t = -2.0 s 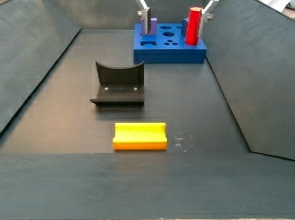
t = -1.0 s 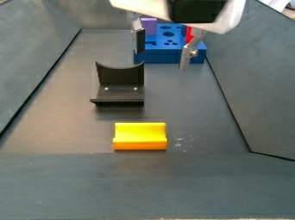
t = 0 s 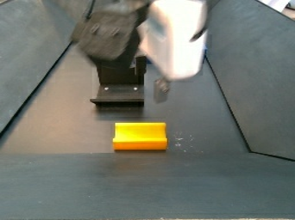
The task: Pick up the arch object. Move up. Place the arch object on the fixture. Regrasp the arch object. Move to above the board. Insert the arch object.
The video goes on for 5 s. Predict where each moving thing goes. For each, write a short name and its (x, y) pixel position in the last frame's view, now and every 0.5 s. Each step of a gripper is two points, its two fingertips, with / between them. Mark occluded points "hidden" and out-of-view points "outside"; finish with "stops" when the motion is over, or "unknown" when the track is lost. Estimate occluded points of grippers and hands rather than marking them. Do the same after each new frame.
yellow arch block: (140, 136) (140, 136) (140, 136) (140, 136) (140, 136) (140, 134) (141, 129) (140, 127) (139, 121) (138, 104) (137, 82)
gripper: (141, 76)/(158, 99) (138, 83)/(146, 109) (143, 99)/(146, 129) (141, 115)/(139, 147) (140, 116)/(138, 148) (140, 118)/(137, 148) (140, 124)/(139, 138) (139, 123)/(138, 136) (136, 121)/(136, 135) (137, 107)/(136, 120) (134, 86)/(134, 100)

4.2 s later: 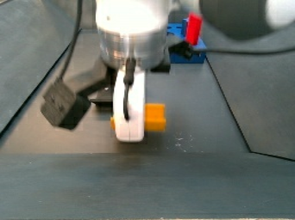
yellow arch block: (138, 118) (138, 95) (137, 73) (134, 53) (127, 36) (119, 19) (117, 18) (117, 20) (118, 22) (119, 29) (120, 57)
gripper: (136, 114)/(135, 128) (135, 101)/(135, 114) (134, 75)/(133, 88) (131, 48)/(131, 61) (117, 30)/(123, 38) (113, 21)/(124, 27) (110, 21)/(125, 26) (107, 20)/(124, 25) (108, 19)/(126, 21) (110, 30)/(127, 30) (112, 61)/(127, 60)

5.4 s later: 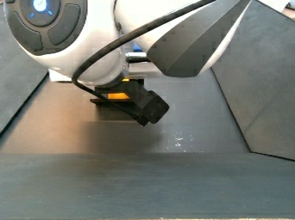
gripper: (106, 78)/(132, 77) (99, 63)/(133, 62) (95, 39)/(132, 37) (97, 6)/(135, 4) (97, 8)/(135, 4) (97, 10)/(135, 5) (96, 9)/(136, 6) (96, 7)/(137, 5) (96, 6)/(138, 4) (100, 25)/(140, 21) (104, 50)/(140, 47)

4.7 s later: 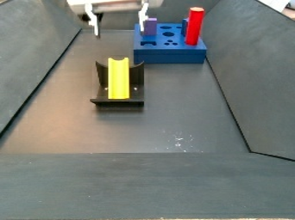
yellow arch block: (118, 79) (118, 79) (118, 79) (119, 77) (119, 65) (118, 41) (118, 16) (118, 1) hidden hidden hidden
gripper: (102, 37)/(140, 33) (105, 60)/(140, 57) (105, 74)/(138, 72) (111, 74)/(132, 73) (112, 61)/(128, 59) (111, 39)/(129, 36) (108, 7)/(128, 4) outside outside outside outside

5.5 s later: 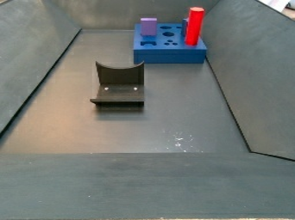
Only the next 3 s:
yellow arch block: hidden hidden (152, 4) (155, 14) (151, 22) (151, 31) (153, 38)
gripper: outside outside outside (151, 11)/(163, 11) (146, 20)/(158, 20) (144, 26)/(155, 26) (147, 36)/(158, 35)

